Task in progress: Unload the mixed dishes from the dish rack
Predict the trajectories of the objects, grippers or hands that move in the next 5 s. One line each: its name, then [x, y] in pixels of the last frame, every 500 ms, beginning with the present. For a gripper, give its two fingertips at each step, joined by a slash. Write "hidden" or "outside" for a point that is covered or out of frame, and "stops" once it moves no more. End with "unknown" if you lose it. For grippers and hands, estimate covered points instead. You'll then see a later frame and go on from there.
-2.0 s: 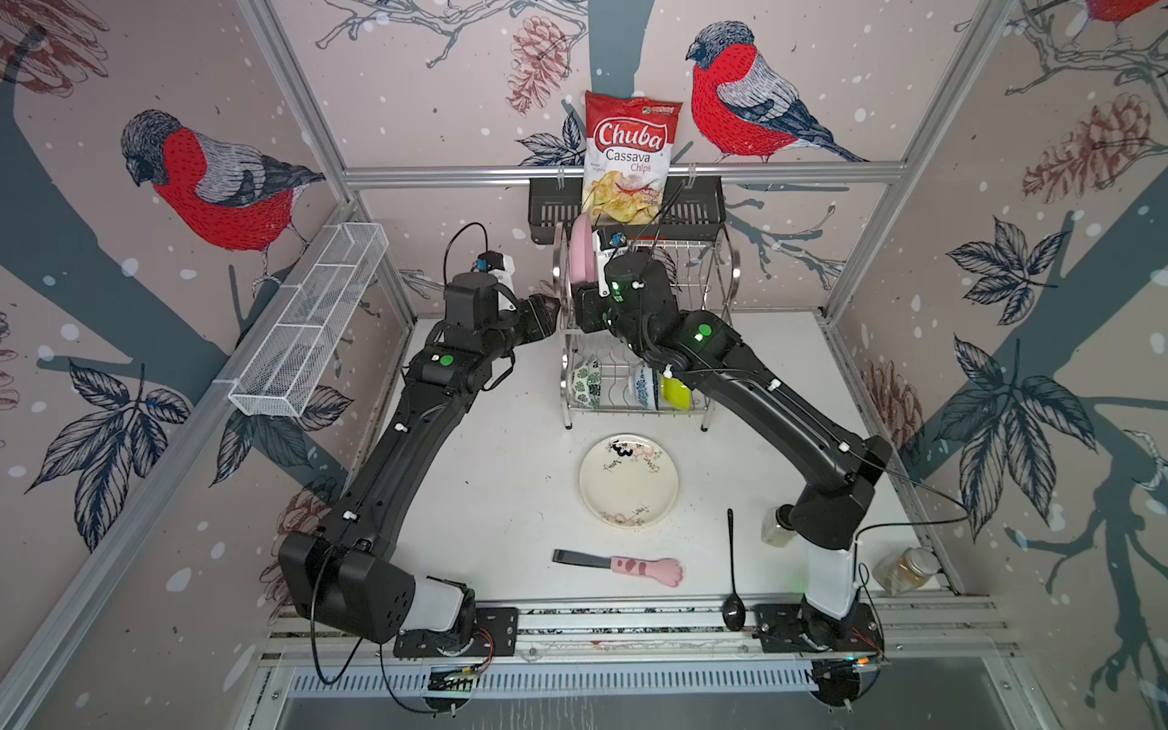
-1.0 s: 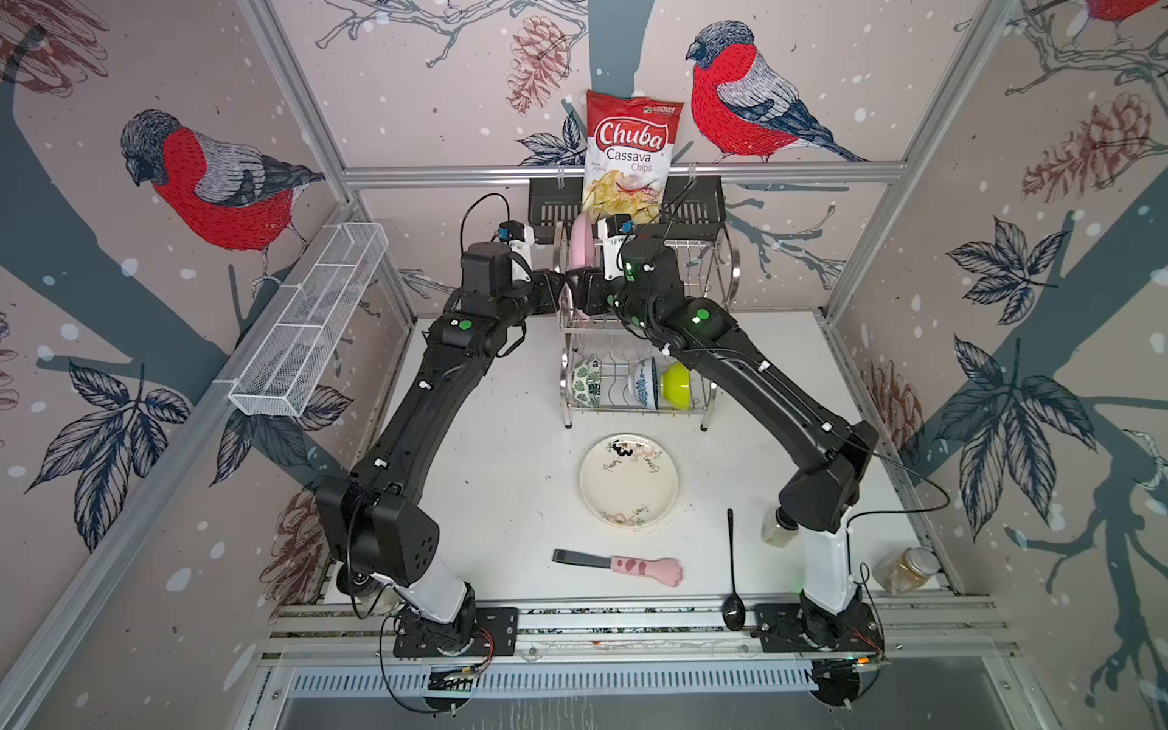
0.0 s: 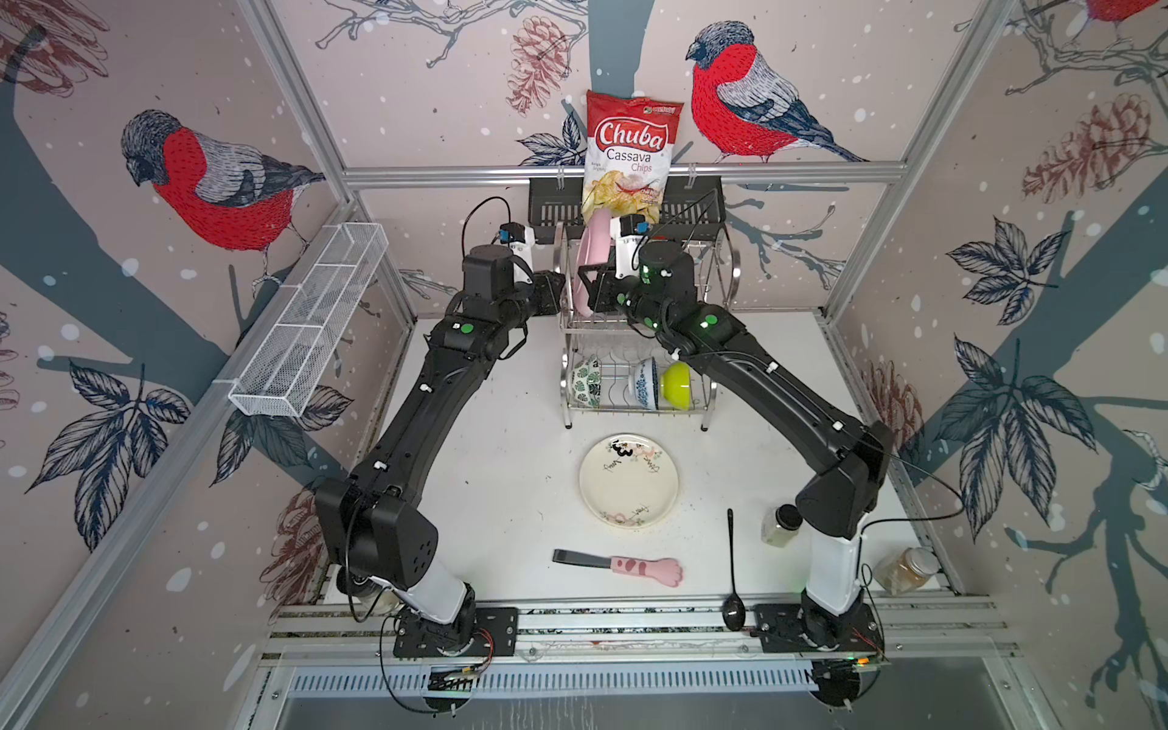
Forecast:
pink plate: [591, 263] [613, 259] [627, 312] [612, 386] [604, 411] [608, 412] [615, 420] [619, 431] [623, 432] [624, 434] [635, 453]
robot's left gripper: [557, 279]/[565, 278] [545, 281]/[573, 276] [524, 277]/[567, 268] [528, 311]/[571, 303] [552, 399]/[592, 399] [580, 407]/[584, 406] [588, 414]/[595, 413] [591, 421]/[597, 421] [597, 422]/[602, 421] [599, 425]/[604, 425] [582, 446]/[608, 441]
robot's right gripper: [577, 271]/[582, 271] [597, 261]/[602, 261] [622, 350]/[628, 347] [594, 449]/[599, 443] [589, 459]/[592, 453] [595, 456]/[599, 450] [568, 485]/[590, 454] [634, 420]/[652, 408] [675, 419]/[689, 420] [669, 433]/[670, 433] [676, 454]/[678, 454]

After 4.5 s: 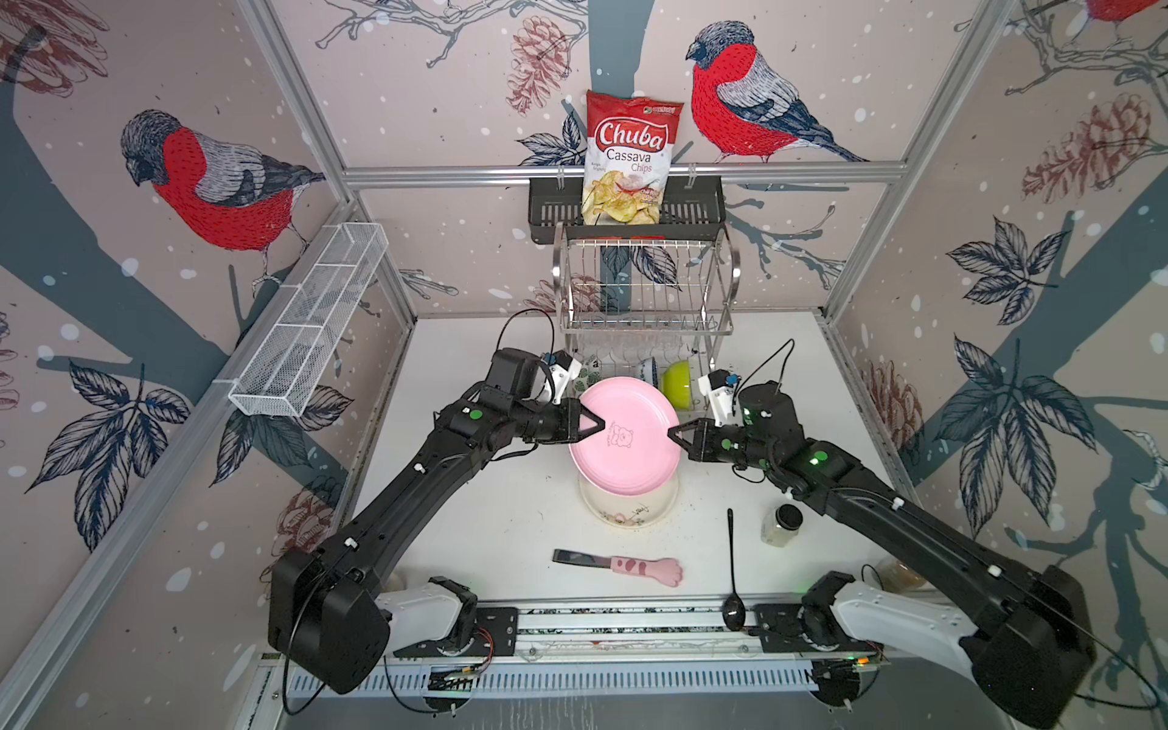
pink plate: [624, 434] [635, 453] [634, 467] [629, 473] stops
robot's left gripper: [599, 425]/[604, 425] [582, 446]/[608, 441] [568, 469]/[583, 466] [576, 478]/[583, 477] [569, 479]/[575, 478] [566, 472]/[571, 471] [546, 420]/[566, 417] [558, 377]/[574, 374] [567, 367]/[579, 365] [551, 382]/[570, 379] [563, 379]/[569, 378]
robot's right gripper: [669, 433]/[670, 433] [676, 454]/[678, 454] [676, 477]/[678, 478] [672, 476]/[674, 477] [669, 479]/[671, 480] [670, 475]/[682, 478] [693, 430]/[709, 433] [695, 397]/[705, 398] [689, 392]/[699, 393] [683, 393]/[695, 394] [679, 390]/[692, 391]

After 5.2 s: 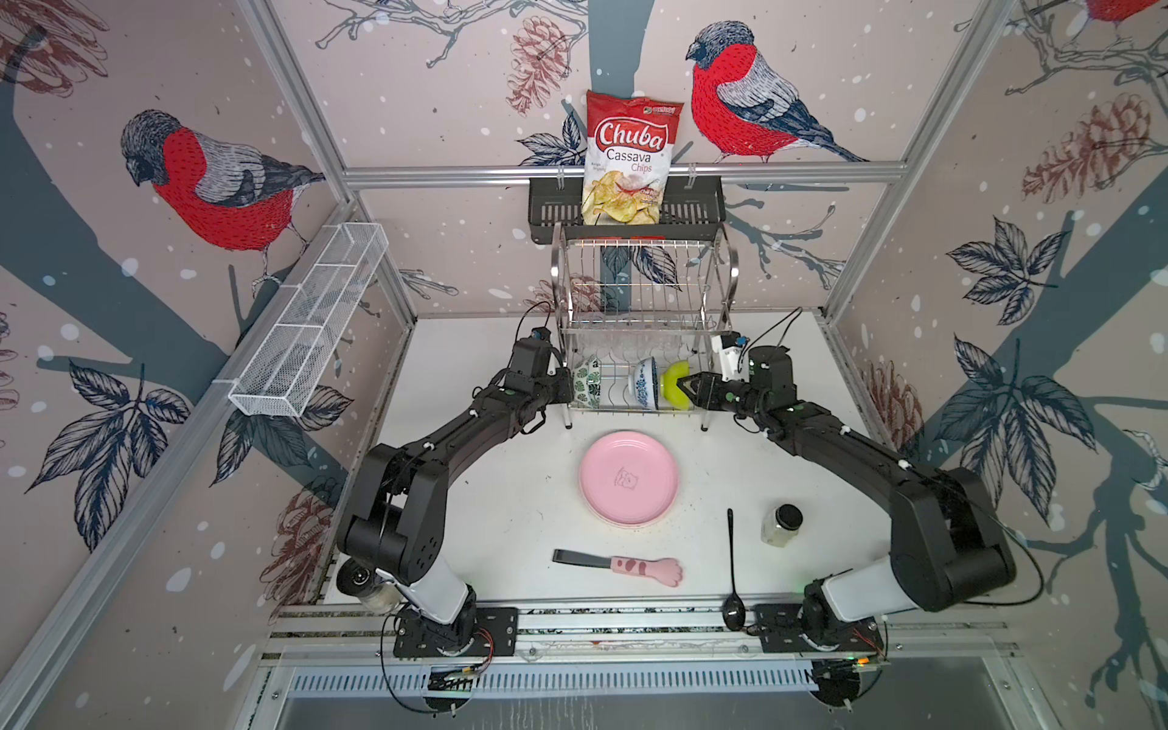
lime green bowl: [677, 385] [675, 381] [675, 380] [680, 381] [688, 379] [694, 373] [687, 392] [689, 418] [656, 445] [622, 471] [606, 478]
robot's left gripper: [563, 379]/[569, 379] [563, 379]/[569, 378] [565, 379]/[571, 379] [568, 381]/[573, 381] [567, 381]/[573, 380] [566, 381]/[573, 380] [554, 378]/[573, 376] [535, 390]/[562, 386] [549, 400]/[590, 402] [569, 434]/[607, 441] [572, 471]/[603, 481]
robot's right gripper: [677, 383]/[690, 384] [671, 378]/[683, 379] [662, 377]/[671, 377] [664, 376]/[666, 376] [675, 373]/[676, 374] [680, 364]/[682, 364] [669, 388]/[671, 388] [669, 419]/[671, 418] [607, 487]/[610, 484] [583, 528]/[585, 524] [588, 516]/[589, 511]

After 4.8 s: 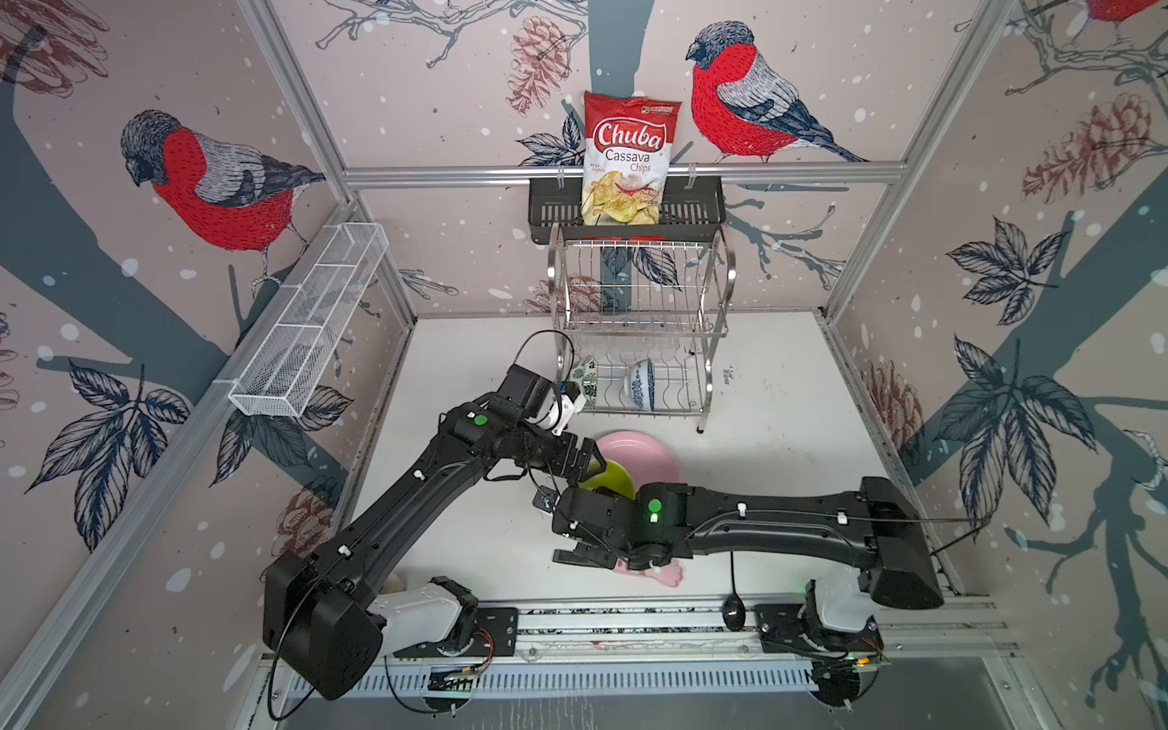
lime green bowl: [604, 485] [610, 471] [616, 464] [611, 467] [609, 472] [607, 470] [614, 469] [665, 474] [707, 483] [711, 489] [712, 491]
robot's left gripper: [567, 457]/[605, 466] [586, 472]/[600, 477] [599, 461]/[604, 462] [599, 470]/[604, 471] [587, 469]/[592, 470] [586, 466]/[591, 467] [580, 461]/[602, 464] [562, 425]/[606, 429] [547, 417]/[591, 414] stops
robot's right gripper: [585, 523]/[587, 519] [586, 511]/[587, 507] [598, 499]/[606, 481] [592, 488]/[607, 467] [637, 448]/[655, 437] [615, 469]/[633, 462] [617, 464]/[621, 463] [686, 473]/[689, 473] [722, 490]/[725, 490] [727, 498]/[731, 499] [723, 472]/[740, 477]

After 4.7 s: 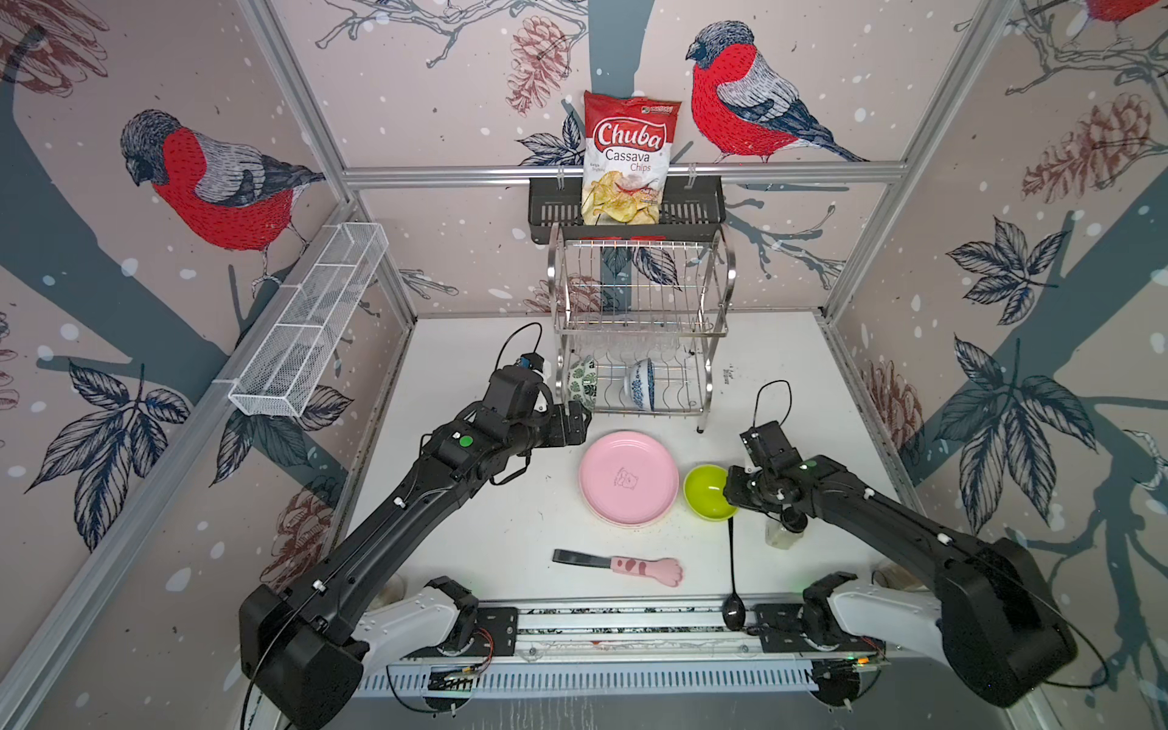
robot's left gripper: [546, 418]/[590, 415] [537, 418]/[581, 414] [542, 398]/[579, 392] [546, 392]/[571, 387] [555, 386]/[563, 385] stops
robot's right gripper: [724, 493]/[737, 496] [722, 450]/[742, 456] [681, 414]/[699, 414] [654, 397]/[672, 395] [650, 392]/[668, 391] [639, 385]/[654, 384] [631, 384]/[643, 384] stops

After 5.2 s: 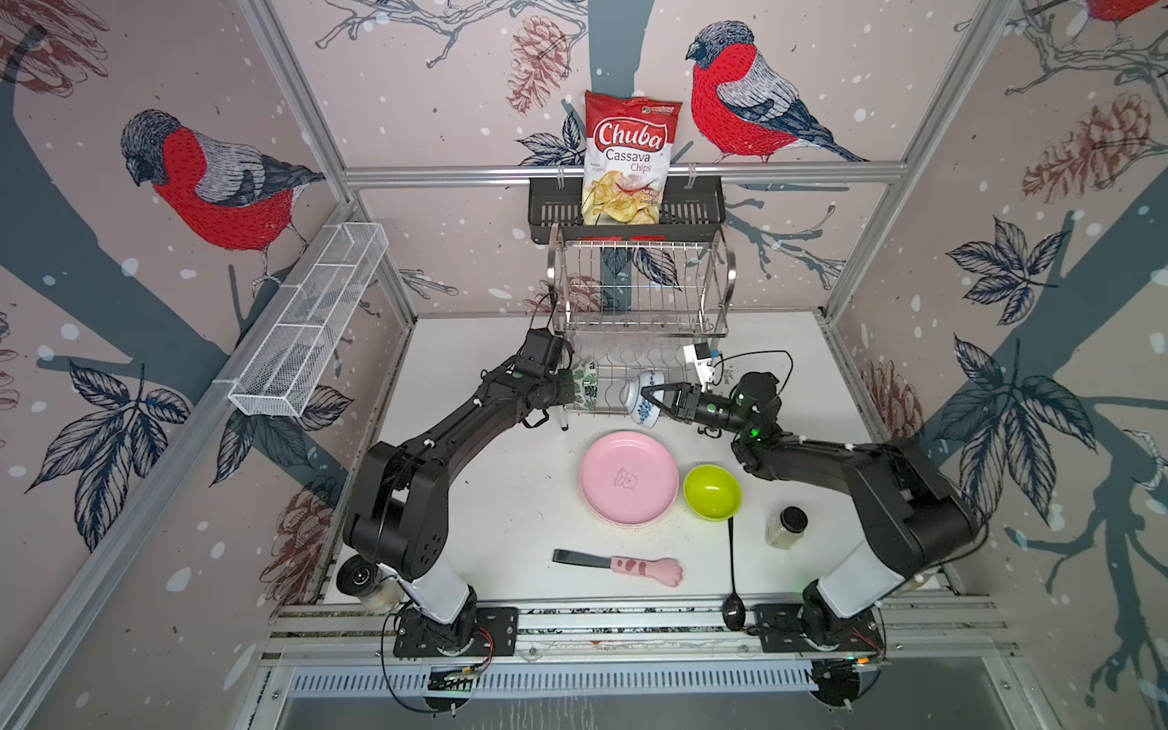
blue and white patterned bowl: [644, 398] [646, 427] [630, 457] [608, 472] [610, 469] [617, 465] [619, 476] stops
robot's left gripper: [556, 387]/[563, 386] [541, 388]/[570, 384] [529, 388]/[572, 383] [567, 425]/[610, 436] [578, 438]/[619, 450] [575, 462]/[611, 474] [606, 470]/[608, 471] stops
robot's right gripper: [641, 391]/[642, 392] [641, 430]/[642, 430] [620, 474]/[623, 472] [606, 515]/[608, 511] [596, 523]/[598, 519] [599, 504]/[601, 500] [608, 512]/[609, 508] [605, 507]/[618, 481] [642, 446]/[663, 429] [639, 456]/[659, 446] [639, 463]/[642, 461]

